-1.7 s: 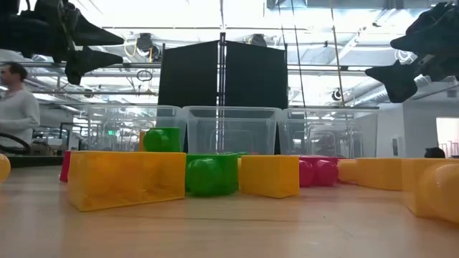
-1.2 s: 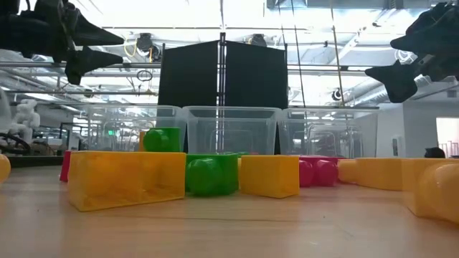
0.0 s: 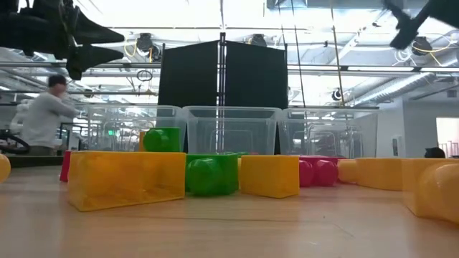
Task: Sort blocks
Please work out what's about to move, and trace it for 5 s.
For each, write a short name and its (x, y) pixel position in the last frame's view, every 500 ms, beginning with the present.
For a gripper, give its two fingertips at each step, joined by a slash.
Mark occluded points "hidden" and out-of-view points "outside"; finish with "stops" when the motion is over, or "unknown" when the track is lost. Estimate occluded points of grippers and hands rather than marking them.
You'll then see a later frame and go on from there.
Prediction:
yellow block: (374, 173) (374, 173) (374, 173) (374, 173) (369, 173) (363, 173) (368, 173) (373, 173) (378, 173) (383, 173) (370, 129)
robot's left gripper: (122, 53)/(121, 39) (120, 17)/outside (118, 9)/outside (120, 18)/outside (121, 23)/outside (120, 22)/outside (120, 23)/outside (120, 25)/(112, 0) stops
robot's right gripper: outside outside outside/(375, 9) (395, 67)/(391, 83) (399, 152)/(386, 147) (367, 163)/(357, 158) (343, 163)/(345, 158) (363, 194)/(367, 182) (369, 194)/(370, 188) (367, 191)/(368, 187) (346, 131)/(347, 130)

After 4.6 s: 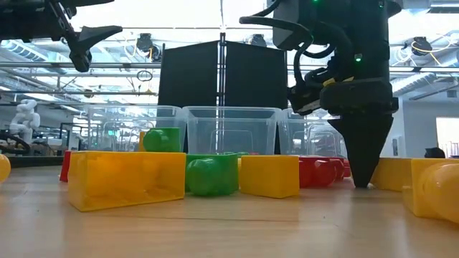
yellow block: (384, 173) (366, 118) (322, 72) (317, 114) (311, 156) stops
yellow block: hidden hidden hidden hidden hidden hidden hidden hidden (422, 178) (357, 103) (325, 56)
robot's left gripper: (120, 26)/(112, 2) (120, 28)/(112, 4) (120, 28)/(112, 4) (121, 28)/(113, 4) (120, 29)/(113, 4) (121, 35)/(113, 12) (121, 38)/(114, 14) stops
robot's right gripper: (364, 184)/(365, 180) (339, 117)/(341, 117) (307, 70)/(313, 70) (303, 91)/(311, 89) (267, 31)/(272, 55) (346, 22)/(322, 54) (431, 60)/(357, 86) outside/(391, 188) (455, 208)/(421, 203) (366, 119)/(352, 120) (306, 50)/(311, 50)

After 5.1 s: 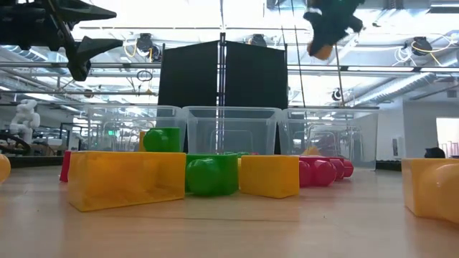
yellow block: (321, 49) (321, 102) (316, 156) hidden hidden hidden hidden hidden hidden hidden hidden
yellow block: (437, 189) (437, 189) (437, 189) (437, 189) (437, 189) (426, 180) (397, 158) (369, 135) (350, 123) (335, 113) (322, 105)
robot's left gripper: (121, 41)/(114, 18) (121, 43)/(115, 20) (121, 43)/(115, 20) (121, 44)/(115, 21) (121, 47)/(115, 24) (120, 46)/(114, 23) (119, 47)/(112, 24) (119, 47)/(112, 24) (119, 51)/(112, 28) (120, 53)/(116, 31) (122, 56)/(119, 36)
robot's right gripper: (313, 57)/(318, 56) (312, 109)/(317, 108) (304, 118)/(318, 117) (289, 12)/(290, 36) (356, 10)/(309, 47) (451, 107)/(343, 128) outside/(371, 211) (398, 181)/(367, 179) (280, 45)/(279, 48) (309, 68)/(312, 66) (315, 120)/(319, 120)

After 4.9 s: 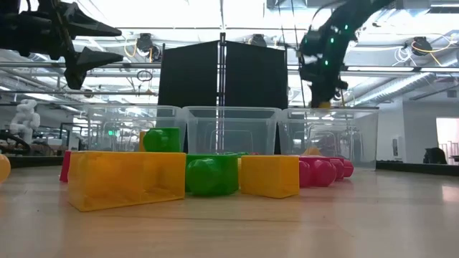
long green block: hidden hidden hidden hidden hidden hidden (283, 113) (249, 108) (207, 103) (165, 98) hidden
robot's left gripper: (121, 56)/(119, 35) (122, 58)/(120, 38) (122, 58)/(120, 38) (122, 58)/(120, 39) (122, 58)/(120, 38) (122, 58)/(120, 38) (121, 61)/(119, 41) (121, 61)/(119, 41) (121, 64)/(119, 45) stops
robot's right gripper: (313, 113)/(317, 113) (307, 125)/(318, 128) (290, 52)/(294, 68) (270, 94)/(266, 103) (274, 164)/(269, 165) (276, 177)/(275, 177) (263, 127)/(264, 129) (184, 12)/(189, 20) (157, 41)/(162, 47) (155, 76)/(161, 82) (156, 31)/(163, 51)

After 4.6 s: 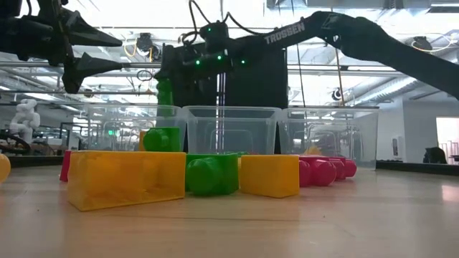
red block: hidden hidden hidden hidden hidden hidden hidden (235, 82) (229, 138) (213, 156) (209, 158)
robot's left gripper: (120, 65)/(119, 46) (120, 65)/(119, 46) (120, 64)/(119, 45) (120, 64)/(117, 44) (119, 64)/(117, 44) (120, 64)/(117, 44) (120, 65)/(117, 44) (120, 65)/(117, 45) (119, 68)/(117, 48) (117, 77)/(117, 71) (73, 111)/(73, 111)
robot's right gripper: (153, 73)/(161, 81) (167, 6)/(170, 28) (263, 39)/(259, 59) (293, 116)/(292, 123) (289, 158)/(292, 156) (297, 174)/(297, 172) (239, 76)/(242, 80) (227, 85)/(233, 88) (223, 104)/(236, 111) (230, 45)/(239, 55) (242, 12)/(248, 22)

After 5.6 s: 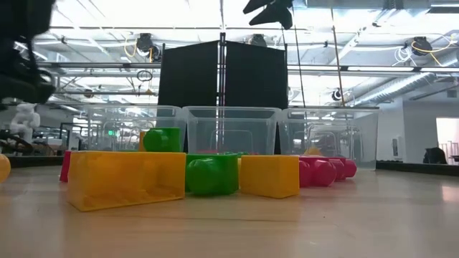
large green block: (212, 175) (212, 175) (211, 175) (209, 175) (209, 175) (209, 175) (209, 175) (209, 175) (221, 176) (283, 183) (296, 185)
yellow block: (268, 176) (268, 176) (268, 176) (270, 177) (270, 177) (270, 177) (270, 177) (270, 177) (280, 178) (326, 180) (336, 181)
red block: (311, 172) (311, 172) (311, 172) (311, 172) (311, 172) (311, 172) (311, 172) (311, 172) (318, 172) (354, 173) (361, 173)
green block: (162, 142) (162, 142) (177, 142) (240, 145) (244, 145) (244, 145) (244, 145) (244, 145) (248, 145) (267, 144) (271, 144)
yellow block: (154, 145) (154, 145) hidden (204, 147) (204, 147) (204, 147) (204, 147) (204, 147) (206, 147) (214, 149) (215, 149)
red block: (75, 166) (75, 166) (74, 167) (73, 168) (73, 168) (73, 168) hidden hidden hidden (197, 170) (197, 170)
yellow block: (1, 168) (1, 168) (1, 168) (1, 168) (1, 168) (1, 168) (15, 169) (28, 169) (45, 169) (74, 170) (80, 170)
yellow block: hidden (9, 163) (48, 163) hidden hidden hidden hidden hidden hidden hidden hidden
robot's left gripper: outside outside (75, 169)/(75, 169) (176, 149)/(176, 149) (77, 97)/(77, 97) outside outside outside (67, 187)/(67, 187) (209, 160)/(209, 160) (179, 20)/(179, 20)
robot's right gripper: (243, 12)/(248, 23) (243, 12)/(248, 23) (245, 14)/(250, 25) (247, 17)/(252, 28) (247, 17)/(252, 27) (247, 17)/(252, 27) (247, 17)/(252, 27) (249, 19)/(253, 29) (246, 5)/(249, 19) (248, 3)/(250, 17) (298, 48)/(296, 57)

